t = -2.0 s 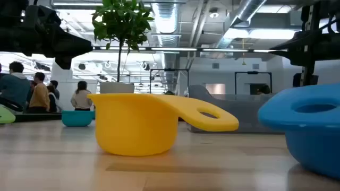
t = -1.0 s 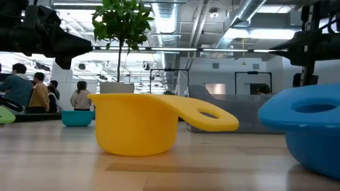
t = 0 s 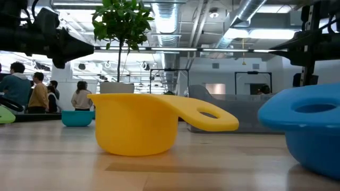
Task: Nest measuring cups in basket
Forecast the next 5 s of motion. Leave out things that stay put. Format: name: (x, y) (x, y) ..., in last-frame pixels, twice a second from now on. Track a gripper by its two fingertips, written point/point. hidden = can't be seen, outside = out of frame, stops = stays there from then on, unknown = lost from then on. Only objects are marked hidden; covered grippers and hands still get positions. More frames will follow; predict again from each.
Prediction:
robot's left gripper: (94, 53)/(94, 51) (94, 53)/(94, 51) (91, 49)/(89, 46) (91, 50)/(89, 46) (96, 53)/(96, 49) (104, 26)/(103, 23) (186, 10)/(186, 7) (293, 21)/(295, 17) outside (237, 57)/(243, 52) (139, 63)/(136, 66)
robot's right gripper: (270, 49)/(270, 53) (267, 50)/(267, 54) (260, 54)/(260, 57) (259, 54)/(259, 57) (258, 58)/(259, 60) (260, 48)/(259, 50) (259, 59)/(259, 60) (274, 78)/(274, 78) (274, 83)/(275, 84) (276, 11)/(276, 11) (320, 49)/(319, 50)

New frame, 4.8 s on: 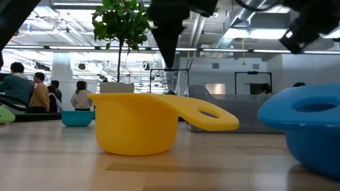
red measuring cup: hidden hidden hidden hidden hidden hidden (266, 61) (242, 77) (239, 91) (236, 108) (235, 114)
robot's left gripper: (167, 65)/(167, 67) (113, 67)/(112, 71) (125, 74)/(124, 77) (126, 75)/(126, 77) (125, 75)/(126, 77) (125, 75)/(126, 77) (126, 75)/(126, 77) (156, 60)/(158, 62) (160, 61)/(162, 62) (156, 64)/(158, 65) (149, 68)/(151, 70)
robot's right gripper: (290, 44)/(288, 46) outside outside outside outside outside (242, 76)/(242, 76) (235, 82)/(235, 82) (225, 105)/(225, 104) (228, 110)/(226, 109) (231, 77)/(229, 79)

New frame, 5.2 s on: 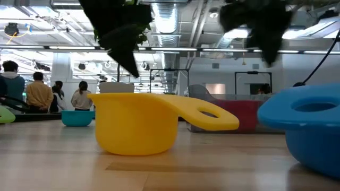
blue measuring cup: (320, 126) (320, 126) (320, 126) (320, 126) (318, 122) (304, 87) (267, 32) (230, 75) (232, 94) (239, 110) (239, 110)
robot's left gripper: (136, 76)/(137, 78) (84, 81)/(83, 84) (56, 60)/(56, 61) (67, 51)/(68, 52) (71, 49)/(71, 50) (74, 48)/(75, 48) (78, 46)/(79, 47) (85, 50)/(87, 51) stops
robot's right gripper: (282, 60)/(277, 66) outside outside (334, 51)/(311, 62) (336, 120)/(302, 123) (278, 119)/(276, 120) (244, 49)/(244, 50) (234, 89)/(234, 89) (238, 99)/(240, 99) (246, 97)/(251, 95) (203, 31)/(203, 41)

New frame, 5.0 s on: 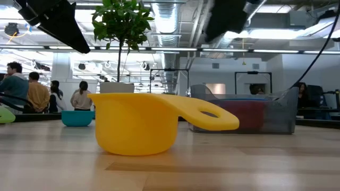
yellow measuring cup: (149, 122) (149, 122) (94, 101) (50, 97) (33, 103) (33, 103) (33, 103) (32, 103) (40, 111) (44, 118) (50, 121)
robot's left gripper: (86, 51)/(88, 52) (81, 55)/(83, 56) (81, 55)/(83, 56) (82, 55)/(84, 55) (97, 49)/(98, 45) (74, 67)/(71, 61) (37, 51)/(4, 8) (37, 73)/(5, 34) (38, 100)/(24, 89) (41, 103)/(28, 92) (48, 123)/(33, 115)
robot's right gripper: (203, 31)/(203, 41) (153, 81)/(157, 88) (138, 90)/(144, 99) (136, 89)/(141, 96) (249, 102)/(246, 102) (328, 62)/(325, 58) outside outside outside stops

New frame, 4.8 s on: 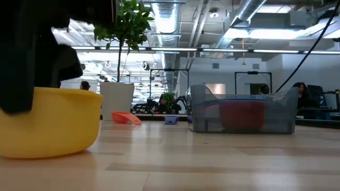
yellow measuring cup: (42, 122) (61, 120) (135, 75) (200, 50) (232, 63) (240, 77) (240, 89) (242, 97) (242, 103) stops
robot's left gripper: (39, 122)/(19, 112) (61, 124)/(58, 123) (141, 76)/(141, 76) (211, 41)/(211, 41) (253, 64)/(253, 64) (259, 74)/(259, 74) (257, 78)/(257, 78) (259, 93)/(260, 92) (252, 84)/(256, 84) (159, 45)/(159, 44) (89, 58)/(87, 59)
robot's right gripper: outside outside outside outside outside outside outside outside outside outside (293, 44)/(293, 48)

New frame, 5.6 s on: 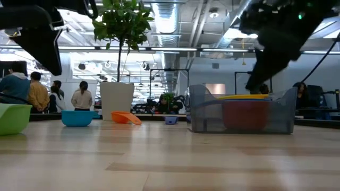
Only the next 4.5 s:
green measuring cup: (7, 119) (7, 119) (7, 119) (7, 119) (7, 119) (8, 119) (39, 103) (104, 89) (179, 82) (224, 77)
robot's left gripper: (61, 73)/(60, 75) (67, 75)/(67, 77) (11, 83)/(6, 83) outside outside outside (5, 122)/(4, 122) (122, 73)/(122, 73) (202, 59)/(202, 59) (218, 87)/(218, 87)
robot's right gripper: (245, 89)/(247, 88) (245, 99)/(246, 98) (241, 51)/(242, 52) (254, 58)/(254, 58) (254, 59)/(254, 59) (254, 59)/(254, 59) (261, 60)/(260, 61) (328, 57)/(324, 60) outside outside

